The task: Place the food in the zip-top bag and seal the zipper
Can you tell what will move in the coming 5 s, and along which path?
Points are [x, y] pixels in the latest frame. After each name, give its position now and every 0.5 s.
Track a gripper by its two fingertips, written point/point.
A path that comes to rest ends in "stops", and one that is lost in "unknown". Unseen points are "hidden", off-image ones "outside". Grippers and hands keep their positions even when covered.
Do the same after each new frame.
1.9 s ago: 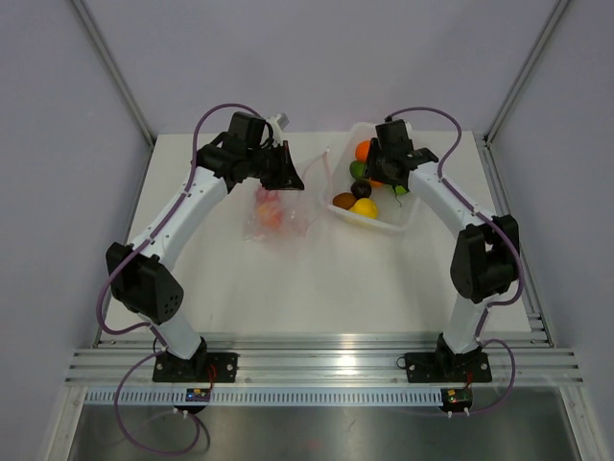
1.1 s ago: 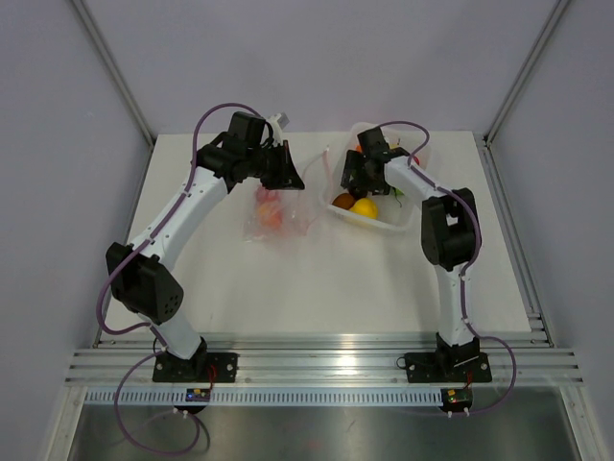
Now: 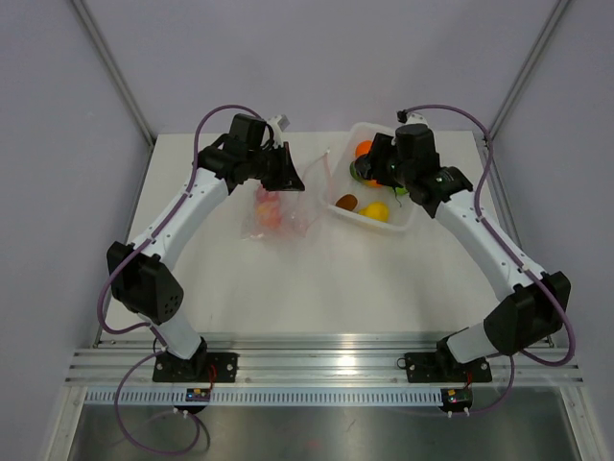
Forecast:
dark purple round fruit: [364, 167] [326, 186] [286, 218] [274, 224] stops
brown kiwi: [346, 203] [349, 205] [349, 206] [349, 206] [349, 206] [349, 206] [353, 206] [356, 205] [359, 186] [331, 193] [292, 213]
robot's right gripper: [359, 168]/[378, 172] [323, 187]/[342, 187] [306, 183]/[336, 182] [376, 162]/[404, 168] [356, 193]/[381, 198] [339, 187]/[363, 189] [341, 205]/[364, 206] [346, 206]/[363, 206] [359, 173]/[379, 175] [328, 186]/[348, 185] [309, 187]/[337, 185]

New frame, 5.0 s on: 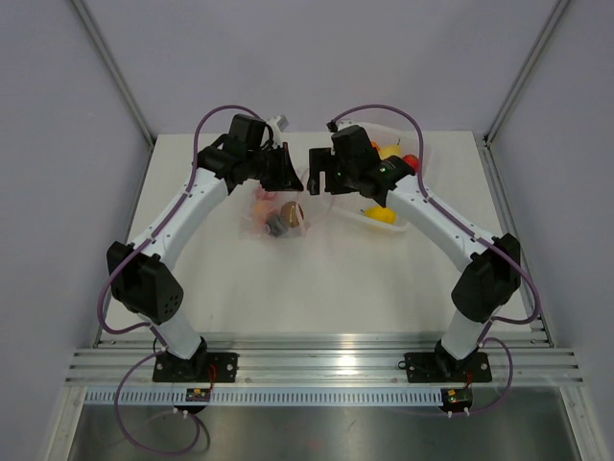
green and orange mango: hidden hidden hidden [369, 174] [368, 176] [373, 171] [355, 174] [327, 192] [316, 198] [306, 210] [303, 213]
robot's right gripper: [309, 186]/[337, 184] [377, 155]/[405, 159] [361, 170]/[388, 163] [358, 178]/[383, 167] [360, 180]/[375, 174] [366, 180]/[383, 177] [356, 183]/[375, 179] [323, 202]/[342, 196] [312, 205]/[330, 200] [304, 198]/[329, 194] [333, 184]/[359, 181]

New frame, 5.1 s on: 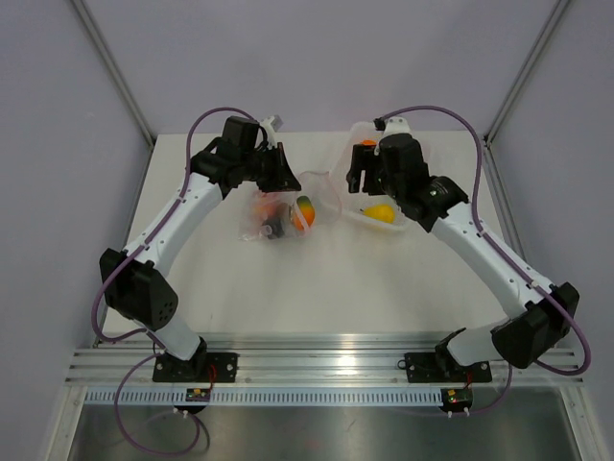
small green watermelon: hidden [399, 183] [398, 184] [400, 177] [396, 169] [346, 184] [322, 186] [315, 180] [315, 184] [315, 191] [313, 210]
robot's right gripper: [350, 176]/[377, 175] [378, 169]/[409, 171] [383, 182]/[412, 181] [386, 185]/[412, 184] [386, 163]/[415, 168] [332, 187]/[361, 186] [312, 189]/[340, 187] [305, 181]/[333, 179] [304, 185]/[332, 183] [303, 186]/[334, 183] [308, 182]/[339, 179]

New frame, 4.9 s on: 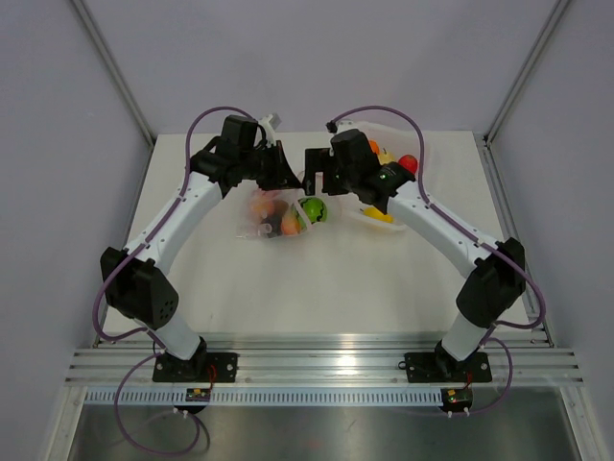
clear zip-top bag: [287, 207] [287, 207] [287, 207] [287, 207] [287, 207] [287, 207] [287, 207] [287, 207] [287, 207] [292, 203] [293, 187]
dark purple round fruit: [270, 227] [270, 227] [270, 227] [270, 227] [270, 227] [270, 227] [270, 227] [270, 227] [270, 228] [277, 230] [288, 236]
brown kiwi: [279, 209] [279, 209] [279, 209] [279, 209] [279, 209] [279, 209] [279, 209] [279, 209] [279, 209] [282, 210] [299, 210]
small green watermelon: [313, 210] [313, 210] [313, 210] [313, 210] [312, 211] [312, 211] [312, 211] [312, 211] [311, 211] [310, 206] [294, 186]
peach: [262, 207] [262, 207] [262, 207] [262, 207] [262, 207] [262, 207] [262, 207] [262, 207] [265, 208] [270, 211] [287, 220]
pink grapes: [268, 196] [268, 196] [268, 196] [268, 196] [268, 196] [268, 196] [268, 196] [268, 196] [269, 196] [274, 197] [303, 203]
robot's left gripper: [300, 184]/[300, 184] [300, 184]/[300, 184] [300, 184]/[300, 184] [300, 184]/[300, 184] [299, 184]/[300, 184] [299, 185]/[299, 185] [299, 185]/[299, 185] [299, 185]/[299, 185] [296, 182]/[296, 182] [295, 183]/[295, 183] [270, 148]/[270, 148]
robot's right gripper: [304, 185]/[335, 182] [340, 167]/[370, 168] [373, 179]/[403, 183] [367, 199]/[396, 200] [373, 202]/[384, 202] [367, 184]/[392, 186] [346, 201]/[370, 203] [330, 215]/[330, 215] [326, 194]/[353, 195] [333, 210]/[333, 210] [315, 162]/[315, 162]

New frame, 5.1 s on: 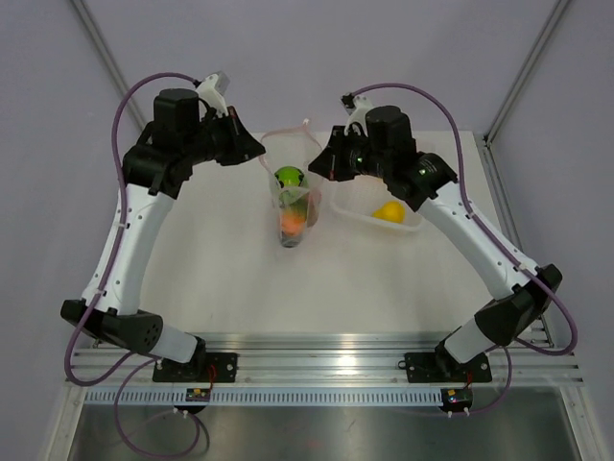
clear zip-top bag: [294, 183] [281, 201] [282, 199] stops
dark purple round fruit: [291, 237] [267, 231] stops
brown kiwi: [303, 209] [288, 211] [287, 209] hidden hidden hidden hidden hidden hidden hidden hidden
green and orange mango: [292, 207] [281, 212] stops
bright yellow pear: [390, 212] [387, 215] [389, 214] [389, 214] [389, 214] [389, 206] [377, 191] [331, 176] [313, 190] [300, 205] [296, 210]
pink grapes: [311, 205] [259, 210] stops
robot's left gripper: [263, 147]/[263, 147] [265, 192]/[266, 192] [273, 176]/[273, 176] [278, 176]/[278, 176] stops
robot's right gripper: [310, 167]/[310, 167] [312, 201]/[312, 201] [341, 182]/[367, 182] [376, 190]/[405, 195] [376, 206]/[405, 210] [380, 208]/[400, 212] [385, 175]/[408, 180] [321, 164]/[346, 162] [303, 185]/[326, 181] [296, 181]/[328, 175] [335, 159]/[371, 158]

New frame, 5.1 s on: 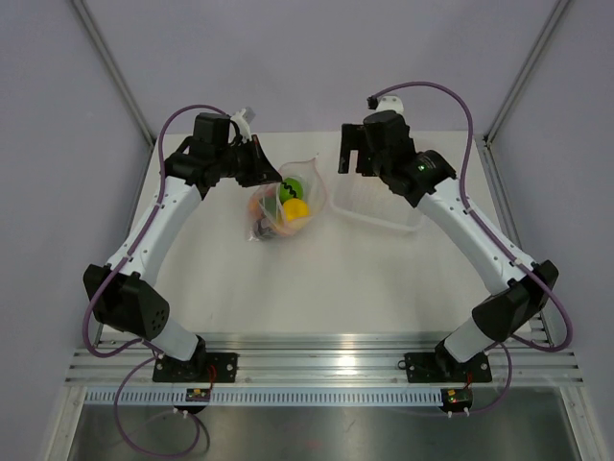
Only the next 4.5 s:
clear zip-top bag: [286, 201] [286, 205] [285, 213] [285, 213] [285, 213] [285, 213] [284, 208] [284, 203] [286, 208] [288, 211]
dark purple round fruit: [264, 229] [262, 227] [260, 226] [260, 226] [260, 225] [260, 225] [262, 226] hidden [270, 238] [274, 245]
green and orange mango: [276, 212] [280, 217] [285, 223] [284, 224] [283, 223] [282, 223] [281, 223] [284, 224] [283, 228] [284, 231]
small green watermelon: [290, 191] [292, 194] [296, 198] [296, 199] [296, 199] [296, 200] [297, 199] [299, 200] [300, 203] [303, 204]
bright yellow pear: [296, 210] [297, 215] [298, 222] [298, 223] [297, 223] [296, 223] [287, 214] stops
peach: [284, 225] hidden hidden hidden hidden hidden hidden hidden [283, 235] [286, 238]
pink grapes: [260, 206] [267, 200] [278, 193] [279, 192] [279, 192] [279, 192] hidden hidden hidden hidden
robot's left gripper: [280, 177]/[281, 177] [283, 196]/[283, 196] [282, 203]/[282, 203] [282, 201]/[282, 201] [282, 198]/[282, 198] [282, 199]/[282, 199] [264, 205]/[293, 212] [261, 209]/[293, 225] [276, 215]/[277, 215] [277, 209]/[277, 210]
robot's right gripper: [343, 159]/[378, 159] [319, 165]/[345, 170] [315, 172]/[324, 175] [313, 181]/[335, 187] [316, 188]/[342, 189] [314, 211]/[315, 211] [301, 197]/[301, 197] [294, 190]/[294, 190] [289, 184]/[296, 186] [339, 157]/[363, 159]

